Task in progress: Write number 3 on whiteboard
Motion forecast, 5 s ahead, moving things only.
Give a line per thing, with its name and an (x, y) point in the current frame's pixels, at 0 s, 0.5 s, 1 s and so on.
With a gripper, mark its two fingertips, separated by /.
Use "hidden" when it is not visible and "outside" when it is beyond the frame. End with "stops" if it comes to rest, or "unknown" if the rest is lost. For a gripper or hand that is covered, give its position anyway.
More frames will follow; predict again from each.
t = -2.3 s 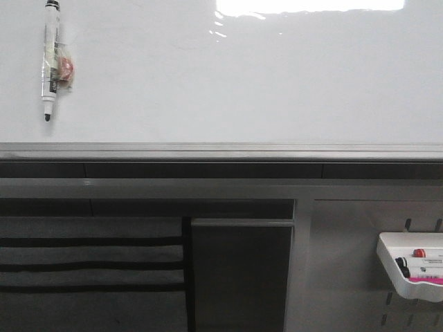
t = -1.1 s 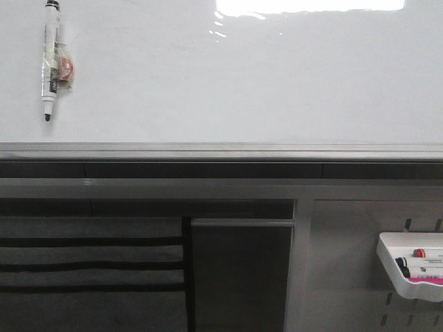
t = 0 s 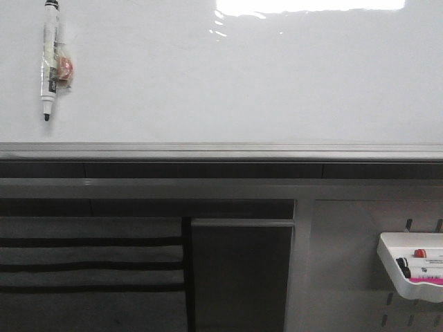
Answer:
black marker with taped red magnet: (53, 60) (53, 60) (53, 60) (53, 60) (53, 60) (53, 60) (53, 60) (57, 59) (54, 50) (105, 42) (136, 43)
left gripper: outside outside outside outside outside (74, 93)/(59, 72) (77, 88)/(73, 71) (76, 81)/(68, 90) (63, 69)/(55, 89) (76, 93)/(79, 79) (91, 112)/(100, 83)
right gripper: outside outside outside outside outside outside outside outside outside (386, 35)/(370, 12) (282, 55)/(256, 22)

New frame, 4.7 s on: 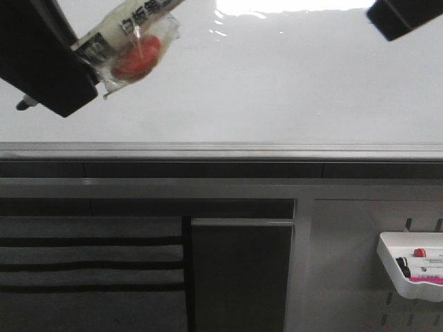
black marker with taped red magnet: (125, 38) (144, 47) (141, 49) (140, 50) (142, 48) (178, 31) (389, 22) (402, 30) (285, 2) (264, 24) (266, 32)
left gripper: (82, 102)/(89, 75) (97, 119)/(107, 89) (92, 120)/(102, 89) (91, 121)/(102, 90) (92, 115)/(103, 85) (100, 82)/(113, 57) outside outside outside outside outside
right gripper: (386, 35)/(370, 12) (213, 68)/(180, 29) (171, 32)/(145, 5) (175, 44)/(144, 13) (181, 41)/(153, 12) (220, 22)/(197, 3) (415, 4)/(403, 0) outside outside (276, 17)/(265, 7) (278, 28)/(267, 16)

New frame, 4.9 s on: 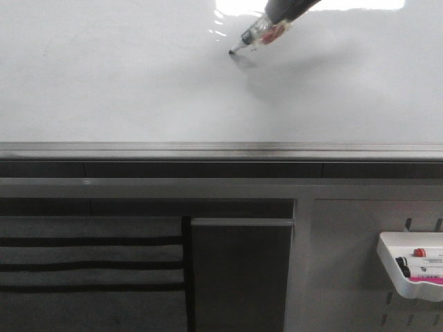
black marker with taped red magnet: (267, 26) (264, 56) (262, 94) (261, 46) (270, 42) (282, 55) (263, 44) (248, 29) (239, 20) (241, 20) (200, 16)
left gripper: outside outside outside outside outside outside (43, 52)/(40, 8) (148, 71)/(144, 30) (210, 77)/(207, 42) (209, 71)/(210, 41) (177, 60)/(177, 35)
right gripper: (278, 22)/(267, 10) (277, 52)/(266, 40) (274, 92)/(261, 80) (276, 40)/(264, 25) (293, 36)/(278, 16) (314, 50)/(295, 26) (300, 43)/(279, 16) (285, 28)/(265, 6) (276, 20)/(257, 0) (278, 21)/(258, 1) (279, 22)/(258, 1)

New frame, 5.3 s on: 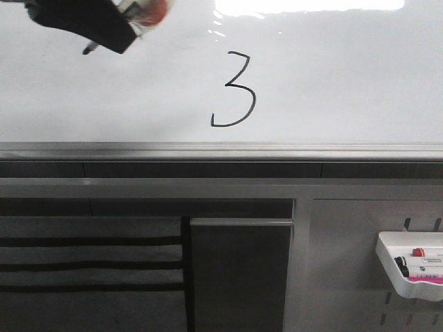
black marker with taped red magnet: (136, 12) (43, 43) (42, 51) (42, 55) stops
left gripper: (129, 44)/(126, 24) (62, 53)/(50, 76) (53, 56)/(37, 38) (48, 58)/(29, 15) outside outside outside outside outside outside outside

